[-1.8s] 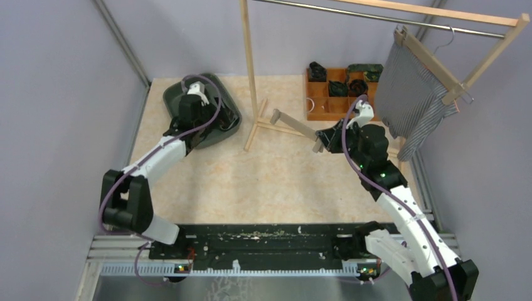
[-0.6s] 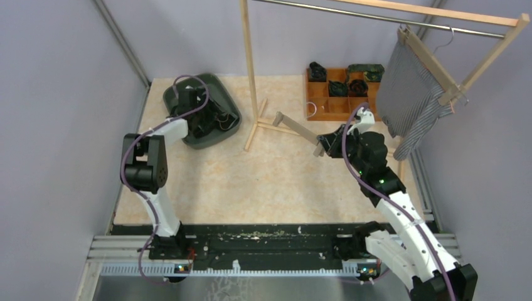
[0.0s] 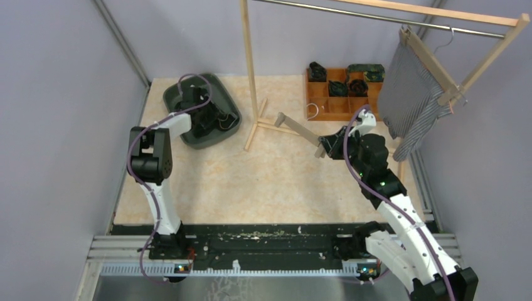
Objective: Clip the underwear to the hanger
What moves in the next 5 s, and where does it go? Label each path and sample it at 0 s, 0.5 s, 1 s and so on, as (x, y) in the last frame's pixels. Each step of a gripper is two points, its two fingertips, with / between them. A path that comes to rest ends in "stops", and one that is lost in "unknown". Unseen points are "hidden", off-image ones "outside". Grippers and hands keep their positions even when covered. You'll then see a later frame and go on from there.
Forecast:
black underwear: (213, 119) (211, 116) (205, 93) (223, 122) (241, 148) (256, 150) stops
wooden clip hanger: (302, 130) (302, 130) (304, 129) (312, 125) (320, 122) (328, 124) (329, 125) (325, 128) (321, 130) stops
robot's left gripper: (216, 121)/(224, 114) (218, 113)/(218, 113) (190, 70)/(190, 70) (214, 112)/(214, 112) (243, 137)/(243, 137) (271, 137)/(284, 128) (255, 150)/(270, 147) (239, 154)/(257, 153) (242, 142)/(260, 145) (245, 150)/(260, 154) (255, 154)/(255, 154)
robot's right gripper: (322, 137)/(323, 138) (322, 137)/(323, 137) (325, 136)/(326, 136) (336, 131)/(338, 131) (339, 131)/(341, 132) (347, 133)/(348, 134) (347, 135)/(349, 135) (343, 136)/(345, 136) (341, 139)/(342, 139) stops

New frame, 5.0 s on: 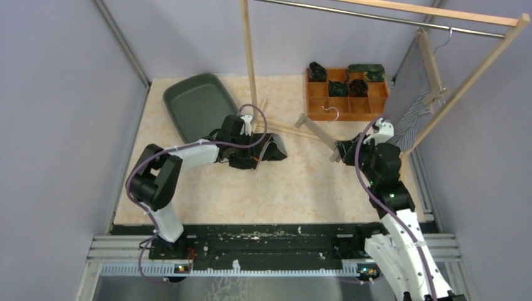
black underwear: (257, 150) (268, 141) (271, 141) (272, 151) (273, 156) (273, 156) (275, 156) (281, 154) (288, 153) stops
wooden clip hanger: (319, 133) (316, 136) (311, 137) (314, 134) (317, 132) (317, 132) (316, 133) (313, 128) (310, 123) (312, 120) (311, 118)
robot's left gripper: (255, 154)/(255, 154) (270, 136)/(270, 136) (273, 134)/(273, 134) (268, 151)/(281, 148) (264, 155)/(279, 154) (272, 153)/(283, 153) (279, 152)/(279, 152) (285, 141)/(285, 141) (291, 140)/(291, 140) (295, 137)/(295, 137) (296, 137)/(296, 137)
robot's right gripper: (339, 142)/(341, 142) (337, 144)/(338, 145) (332, 148)/(333, 149) (337, 144)/(338, 145) (336, 145)/(337, 145) (336, 145)/(337, 145) (336, 146)/(337, 147) (332, 147)/(332, 148) (327, 140)/(328, 141) stops

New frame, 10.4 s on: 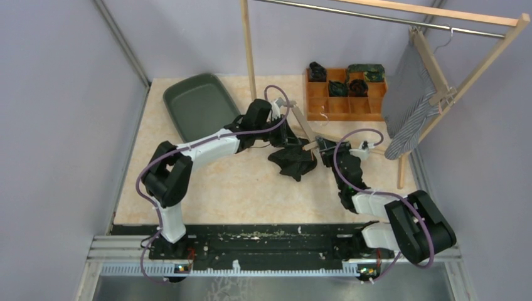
robot's left gripper: (300, 144)/(301, 143) (297, 146)/(302, 145) (293, 144)/(300, 144) (292, 150)/(301, 155) (293, 152)/(302, 158) (293, 154)/(301, 161) (295, 153)/(302, 160) (300, 155)/(300, 155) (297, 145)/(297, 145) stops
robot's right gripper: (317, 137)/(318, 140) (314, 135)/(318, 146) (313, 134)/(317, 147) (310, 125)/(314, 138) (308, 125)/(312, 138) (307, 126)/(311, 139) (306, 125)/(311, 138) (306, 126)/(310, 138) (306, 127)/(310, 141) (306, 131)/(310, 141) (306, 134)/(308, 140)

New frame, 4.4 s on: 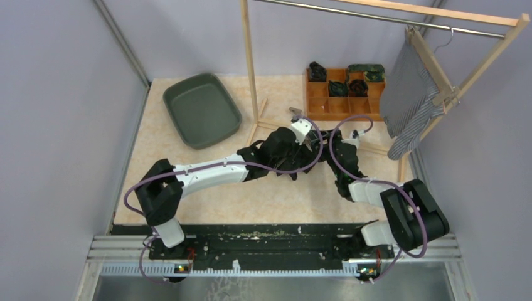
robot's left gripper: (296, 144)/(296, 144) (296, 144)/(296, 144) (297, 145)/(297, 145) (297, 146)/(297, 146) (297, 147)/(297, 147) (297, 147)/(297, 147) (299, 146)/(299, 146) (302, 143)/(302, 143) (303, 145)/(303, 145) (306, 149)/(306, 149) (308, 149)/(308, 149)
robot's right gripper: (307, 130)/(310, 141) (306, 134)/(308, 141) (307, 135)/(308, 139) (309, 136)/(311, 140) (310, 133)/(312, 141) (312, 138)/(312, 138) (313, 138)/(313, 139) (318, 136)/(318, 137) stops

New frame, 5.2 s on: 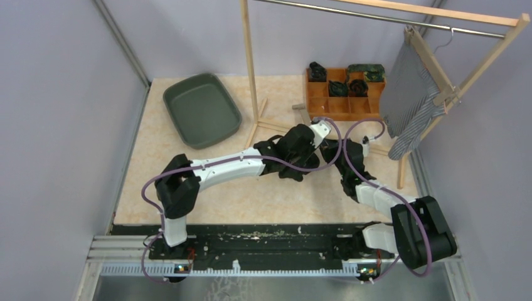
black underwear: (295, 160) (296, 160) (296, 160) (296, 160) (295, 160) (295, 159) (294, 159) (296, 157) (297, 125) (290, 141) (301, 167)
wooden clip hanger: (309, 125) (309, 125) (309, 128) (310, 129) (309, 128) (308, 127) (308, 126) (308, 113) (308, 71) (301, 100) (318, 139)
robot's left gripper: (308, 150)/(308, 150) (310, 149)/(310, 149) (310, 151)/(310, 151) (300, 146)/(310, 154) (287, 147)/(304, 157) (271, 139)/(290, 144) (268, 142)/(286, 148) (263, 142)/(281, 147) (254, 137)/(273, 140) (250, 138)/(269, 141) (255, 144)/(273, 148)
robot's right gripper: (318, 139)/(318, 140) (318, 139)/(318, 140) (317, 135)/(318, 142) (323, 132)/(330, 147) (314, 136)/(329, 147) (310, 142)/(320, 150) (308, 141)/(313, 145) (309, 134)/(312, 137) (309, 90)/(311, 93) (299, 109)/(301, 111) (322, 160)/(325, 162)

